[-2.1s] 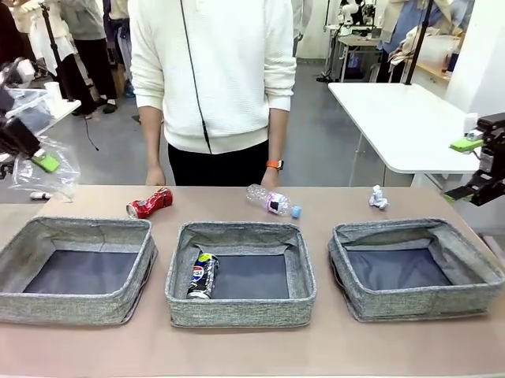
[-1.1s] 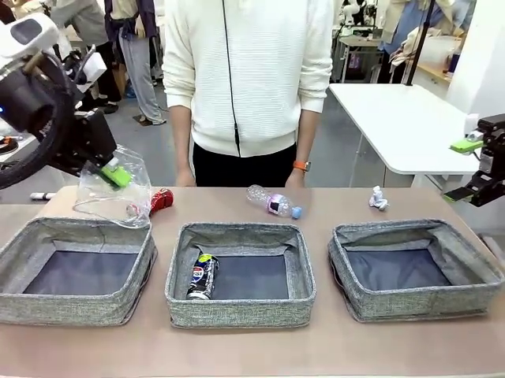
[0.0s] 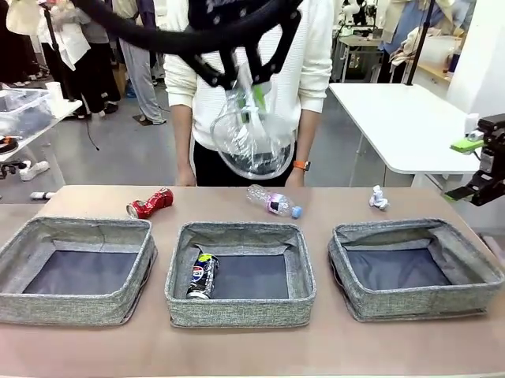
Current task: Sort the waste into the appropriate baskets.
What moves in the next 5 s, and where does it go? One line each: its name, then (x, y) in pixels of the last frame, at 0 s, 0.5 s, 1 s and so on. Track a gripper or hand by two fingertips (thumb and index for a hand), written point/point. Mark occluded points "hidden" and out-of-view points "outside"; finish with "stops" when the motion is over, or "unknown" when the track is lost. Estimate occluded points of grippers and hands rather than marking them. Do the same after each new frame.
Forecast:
crushed clear plastic cup: (252, 130) (256, 109) (264, 98) (272, 101) (272, 101) (272, 101) (272, 101) (272, 101) (199, 99) (63, 169) (56, 194)
hand on the left: (195, 193)/(189, 202) (195, 192)/(190, 202) (195, 192)/(190, 202) (196, 192)/(190, 201) (199, 183)/(197, 190) (189, 162)/(190, 169) (157, 161)/(136, 175) (145, 168)/(110, 185) (145, 169)/(108, 186) stops
robot's left gripper: (257, 125)/(246, 127) (290, 91)/(280, 94) (271, 85)/(262, 87) (281, 87)/(271, 89) (281, 87)/(271, 89) (281, 86)/(271, 89) (281, 86)/(271, 89) (281, 86)/(271, 89) (254, 88)/(244, 90) (61, 150)/(54, 153) (64, 188)/(58, 192)

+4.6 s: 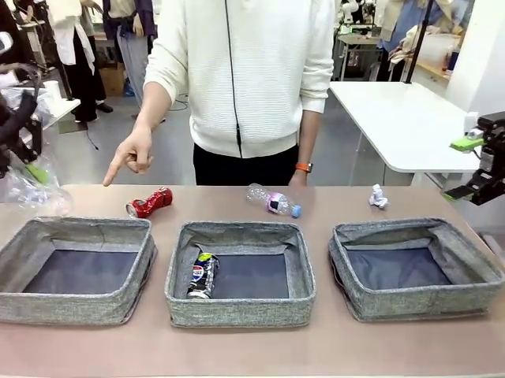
crushed clear plastic cup: (36, 187) (61, 196) (72, 212) (57, 255) (54, 273) stops
hand on the left: (142, 168)/(105, 185) (143, 168)/(106, 186) (144, 167)/(107, 184) (148, 164)/(115, 178) (186, 165)/(179, 172) (179, 182)/(176, 190) (171, 191)/(165, 200) (180, 191)/(174, 201) (190, 192)/(185, 201) (194, 190)/(189, 200) (196, 189)/(190, 198)
hand on the right: (290, 193)/(294, 202) (290, 193)/(294, 203) (289, 194)/(293, 203) (288, 194)/(292, 203) (280, 192)/(284, 201) (268, 189)/(273, 199) (262, 187)/(267, 198) (264, 179)/(266, 189) (266, 168)/(265, 178) (260, 155)/(268, 172) (256, 146)/(270, 169)
robot's left gripper: (49, 172)/(41, 175) (70, 189)/(64, 193) (79, 185)/(59, 197) (85, 172)/(47, 194) (77, 121)/(48, 165) (16, 89)/(28, 150) (42, 110)/(45, 166) (36, 108)/(41, 165) stops

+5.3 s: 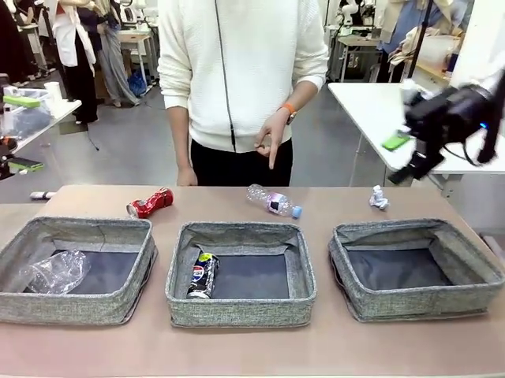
clear plastic bottle with blue cap: (273, 202) (273, 202) (273, 202) (273, 202) (273, 202) (273, 202) (273, 202) (273, 201) (275, 200) (289, 196) (330, 180)
hand on the right: (256, 146)/(271, 169) (255, 145)/(270, 168) (254, 145)/(268, 168) (255, 143)/(269, 167) (254, 144)/(267, 168) (253, 146)/(267, 170) (253, 146)/(266, 171) (254, 146)/(265, 171) (253, 146)/(265, 171) (253, 151)/(262, 172) (258, 172)/(257, 182)
robot's right gripper: (402, 186)/(397, 150) (299, 172)/(273, 168) (300, 168)/(275, 165) (278, 162)/(253, 164) (278, 179)/(255, 185) (280, 187)/(257, 194) (284, 191)/(262, 199) (281, 201)/(267, 206) (276, 200)/(269, 203) (287, 200)/(282, 202) (332, 182)/(325, 180)

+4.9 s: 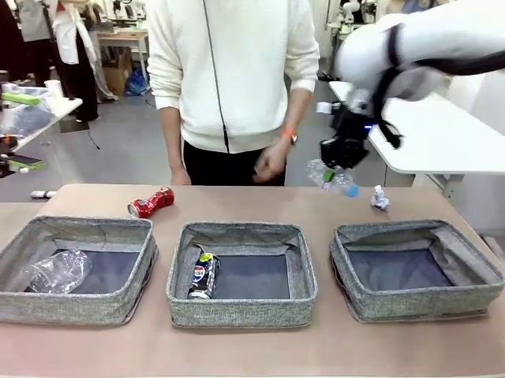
clear plastic bottle with blue cap: (331, 178) (325, 190) (314, 196) (286, 168) (274, 99) (238, 43) (239, 61) stops
hand on the left: (189, 191)/(184, 200) (181, 191)/(176, 200) (174, 192)/(169, 201) (178, 192)/(172, 201) (192, 193)/(186, 202) (197, 192)/(192, 202) (196, 193)/(191, 202) (195, 193)/(189, 202) (195, 193)/(189, 202) (175, 173)/(157, 188) (157, 170)/(126, 189)
hand on the right: (256, 170)/(255, 180) (263, 181)/(265, 191) (269, 190)/(273, 199) (271, 189)/(275, 199) (279, 192)/(283, 201) (287, 193)/(291, 202) (288, 194)/(292, 203) (286, 194)/(290, 203) stops
robot's right gripper: (330, 182)/(324, 182) (329, 209)/(321, 206) (321, 204)/(313, 201) (288, 183)/(275, 180) (285, 91)/(269, 88) (252, 40)/(236, 36) (250, 64)/(235, 61) stops

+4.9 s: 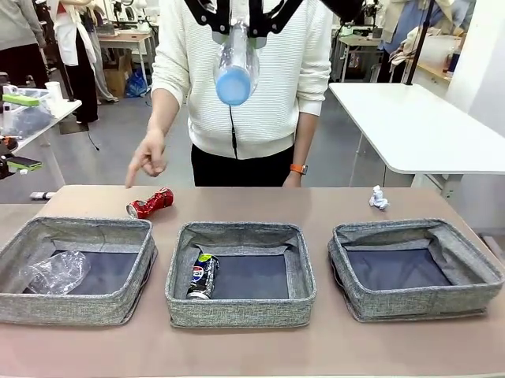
crushed clear plastic cup: (55, 273) (55, 273) (55, 273) (55, 273) (55, 274) (53, 275) (51, 275) (42, 273) stops
clear plastic bottle with blue cap: (236, 61) (236, 61) (176, 110) (113, 181) (80, 239) (78, 258) (80, 251) (74, 260) (71, 263) stops
hand on the left: (159, 169)/(128, 187) (152, 174)/(120, 194) (148, 176)/(116, 196) (146, 176)/(114, 196) (145, 176)/(114, 196) outside outside outside (195, 174)/(200, 182) (178, 184)/(176, 193) (170, 191)/(164, 200)
hand on the right: (283, 194)/(287, 203) (285, 194)/(289, 203) (285, 194)/(289, 203) (285, 193)/(288, 203) (284, 193)/(288, 202) outside outside outside (274, 192)/(278, 202) (268, 191)/(272, 200) (262, 190)/(266, 199)
robot's left gripper: (34, 107)/(40, 164) (34, 107)/(40, 164) (32, 108)/(36, 165) outside outside outside outside outside outside outside outside
robot's right gripper: (247, 65)/(231, 63) (247, 65)/(231, 63) (219, 79)/(203, 77) (95, 212)/(82, 215) (77, 223)/(64, 226) (71, 246)/(60, 250) (95, 225)/(40, 241) (95, 219)/(44, 234) (110, 211)/(57, 223) (249, 187)/(209, 180) (234, 190)/(193, 183)

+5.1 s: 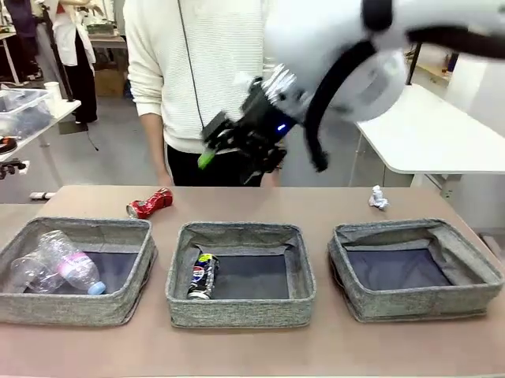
hand on the left: (171, 191)/(166, 200) (175, 192)/(170, 201) (201, 191)/(196, 201) (200, 189)/(195, 199) (202, 186)/(196, 195) (203, 184)/(195, 190) (196, 152)/(180, 168) (192, 149)/(171, 168) stops
hand on the right: (261, 190)/(265, 199) (268, 191)/(272, 200) (284, 191)/(288, 201) stops
robot's left gripper: outside (12, 133)/(23, 186) (11, 133)/(27, 184) (35, 131)/(52, 175) (26, 129)/(44, 175) (26, 130)/(45, 176) (26, 130)/(45, 176) (26, 130)/(45, 176) (59, 137)/(63, 171) (123, 165)/(106, 165) (131, 198)/(115, 183)
robot's right gripper: (238, 184)/(199, 170) (343, 162)/(328, 122) (422, 201)/(424, 156) (420, 214)/(425, 167) (418, 225)/(422, 177) stops

